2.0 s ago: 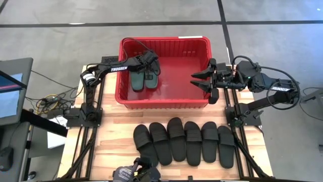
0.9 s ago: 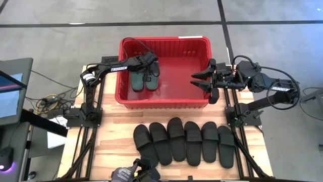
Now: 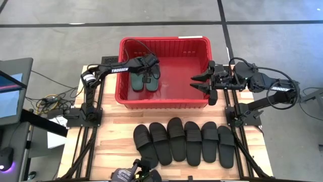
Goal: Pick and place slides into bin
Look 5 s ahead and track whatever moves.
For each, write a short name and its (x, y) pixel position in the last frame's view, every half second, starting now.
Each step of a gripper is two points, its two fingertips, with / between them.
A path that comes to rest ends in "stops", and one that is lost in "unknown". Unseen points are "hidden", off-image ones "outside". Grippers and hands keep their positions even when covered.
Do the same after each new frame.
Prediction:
robot's left gripper: (151, 66)/(150, 70) (151, 64)/(151, 68) (150, 64)/(151, 68) (153, 65)/(154, 69) (153, 63)/(153, 67) (160, 56)/(160, 61) (157, 52)/(158, 58) (164, 77)/(165, 84) (164, 112)/(165, 118) (149, 124)/(149, 130) (139, 127)/(138, 132)
robot's right gripper: (190, 84)/(190, 79) (190, 85)/(190, 79) (190, 84)/(190, 79) (190, 86)/(190, 81) (190, 88)/(190, 83) (190, 92)/(190, 86) (192, 93)/(191, 87) (201, 107)/(199, 103) (218, 133)/(214, 128) (214, 135)/(212, 130) (210, 140)/(209, 135)

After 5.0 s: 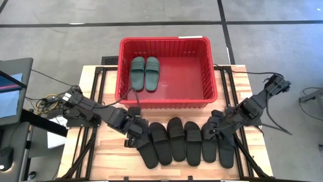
black slide sandal: (145, 146) (145, 146) (145, 146) (145, 146) (146, 146) (145, 145) (140, 141) stops
robot's left gripper: (139, 127)/(138, 132) (139, 138)/(139, 143) (141, 140)/(142, 145) (142, 143)/(143, 147) (143, 142)/(145, 147) (143, 142)/(144, 146) (136, 137)/(137, 141) (133, 140)/(133, 144) (130, 141)/(130, 145) (133, 137)/(134, 141) (138, 134)/(139, 139)
robot's right gripper: (210, 140)/(209, 135) (197, 133)/(197, 127) (190, 130)/(190, 124) (190, 130)/(189, 125) (189, 129)/(188, 123) (188, 128)/(188, 122) (188, 126)/(187, 121) stops

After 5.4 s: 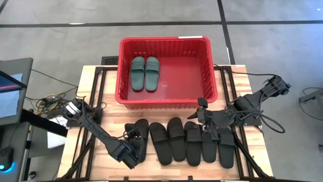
black slide sandal: (140, 141) (140, 141) (141, 141) (142, 142) (148, 131) (151, 102) (145, 70) (141, 59) (138, 59) (137, 58) (137, 57)
robot's left gripper: (139, 132)/(140, 137) (139, 131)/(139, 137) (140, 132)/(140, 132) (140, 130)/(140, 130) (144, 123)/(144, 123) (150, 90)/(150, 90) (142, 58)/(142, 58) (139, 50)/(139, 50) (139, 56)/(139, 56) (137, 55)/(137, 55) (136, 53)/(136, 53)
robot's right gripper: (187, 126)/(186, 120) (187, 125)/(186, 120) (187, 125)/(186, 120) (188, 125)/(187, 119) (195, 123)/(194, 116) (204, 118)/(202, 112) (206, 107)/(205, 100) (204, 95)/(204, 89) (204, 91)/(204, 85) stops

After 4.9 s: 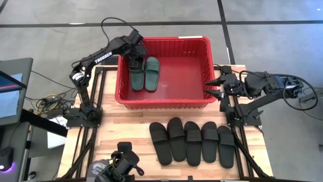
black slide sandal: (137, 57) (136, 57) (136, 57) (136, 60) (135, 65) (135, 68) stops
robot's left gripper: (137, 53)/(137, 53) (136, 53)/(136, 53) (137, 56)/(137, 56) (136, 56)/(137, 57) (135, 58)/(135, 62) (135, 60)/(135, 66) (135, 60)/(136, 67) (137, 57)/(137, 64) (139, 56)/(139, 63) (142, 52)/(143, 60) (152, 66)/(153, 75)
robot's right gripper: (203, 90)/(203, 84) (198, 92)/(199, 86) (196, 93)/(197, 88) (196, 93)/(197, 88) (196, 93)/(197, 88) (196, 93)/(197, 88) (196, 94)/(197, 89) (196, 95)/(197, 89) (196, 96)/(197, 91) (198, 101)/(198, 95) (197, 111)/(197, 105)

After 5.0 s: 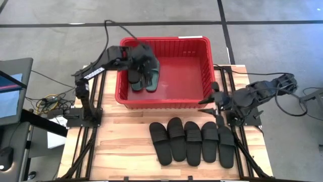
black slide sandal: (160, 144) (160, 144) (160, 144) (160, 144) (160, 144) (160, 144) (160, 143) (160, 142) (159, 144) (157, 147) (155, 149)
robot's left gripper: (152, 66)/(153, 75) (151, 91)/(153, 101) (139, 106)/(142, 117) (129, 119)/(132, 130) (127, 120)/(130, 132) stops
robot's right gripper: (197, 111)/(197, 105) (190, 129)/(188, 123) (170, 142)/(169, 137) (160, 150)/(159, 145) (157, 147)/(157, 142) (159, 143)/(159, 138) (159, 142)/(158, 138) (158, 138)/(157, 134) (159, 138)/(158, 133) (158, 135)/(158, 135) (154, 139)/(154, 139)

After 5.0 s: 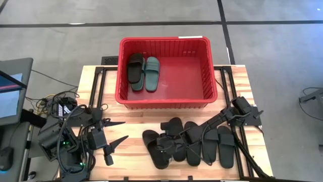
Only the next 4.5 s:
black slide sandal: (155, 149) (150, 147) (144, 145) (142, 134) (147, 115) (154, 94) (156, 74) (157, 66) (154, 64) (152, 66)
robot's left gripper: (126, 122)/(129, 134) (124, 125)/(127, 137) (118, 131)/(121, 143) (108, 136)/(111, 149) (100, 140)/(103, 154) (99, 132)/(103, 145) (106, 99)/(112, 111) (108, 87)/(115, 98) (101, 75)/(107, 84) (98, 72)/(103, 80)
robot's right gripper: (154, 139)/(154, 139) (147, 138)/(147, 138) (142, 135)/(142, 135) (140, 124)/(140, 124) (148, 104)/(148, 104) (156, 83)/(156, 83) (158, 63)/(158, 63) (157, 57)/(158, 57) (154, 53)/(154, 53) (152, 56)/(152, 56)

